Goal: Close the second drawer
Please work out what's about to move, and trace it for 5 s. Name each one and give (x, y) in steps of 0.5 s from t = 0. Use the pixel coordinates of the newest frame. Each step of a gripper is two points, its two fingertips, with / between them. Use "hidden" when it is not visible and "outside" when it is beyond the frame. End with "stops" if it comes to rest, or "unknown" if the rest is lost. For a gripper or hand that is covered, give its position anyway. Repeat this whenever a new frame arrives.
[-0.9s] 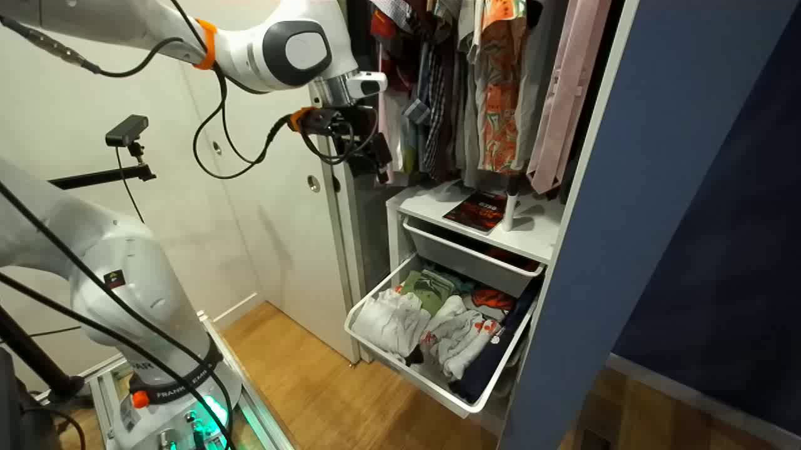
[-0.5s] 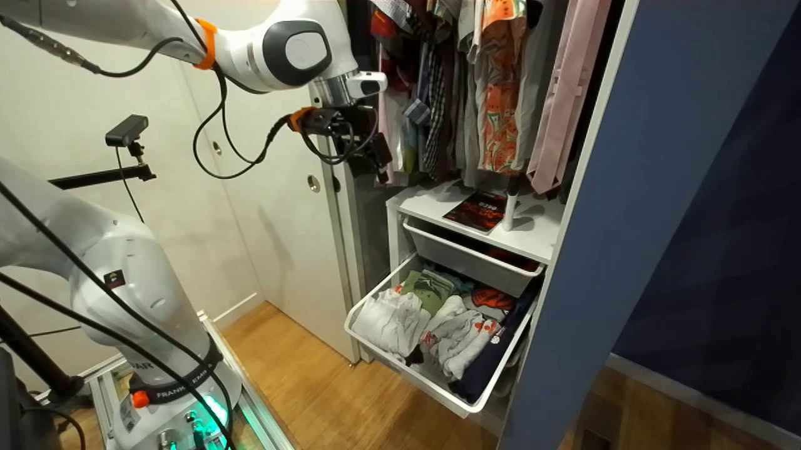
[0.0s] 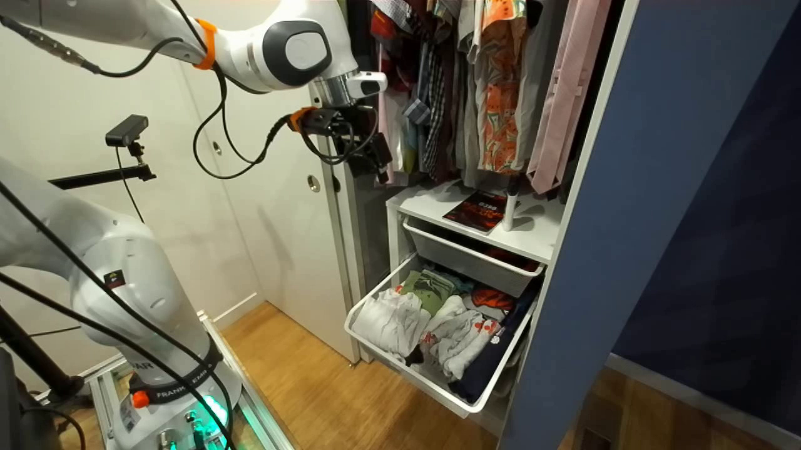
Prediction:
white basket drawer with folded clothes: (442, 330) (442, 330) (442, 330) (442, 330) (442, 330) (442, 330) (442, 330) (442, 330) (442, 329) (449, 322) (459, 309)
gripper: (385, 181)/(360, 176) (389, 198)/(364, 191) (412, 266)/(387, 254) (407, 329)/(383, 311) (406, 348)/(381, 328) (405, 352)/(380, 332) (387, 384)/(364, 363) (397, 394)/(374, 374) (405, 387)/(382, 368) (415, 374)/(389, 358) (427, 347)/(402, 333)

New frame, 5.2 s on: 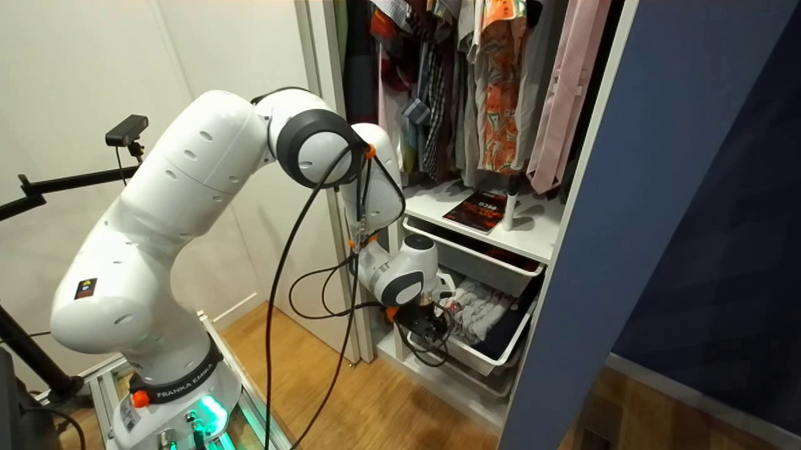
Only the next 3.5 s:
white basket drawer with folded clothes: (463, 304) (474, 291) (481, 283) stops
gripper: (434, 339)/(410, 325) (452, 319)/(428, 307) (461, 308)/(438, 296) (464, 306)/(440, 295) (462, 324)/(437, 313) (452, 338)/(425, 324) (434, 327)/(405, 311) (423, 298)/(390, 287)

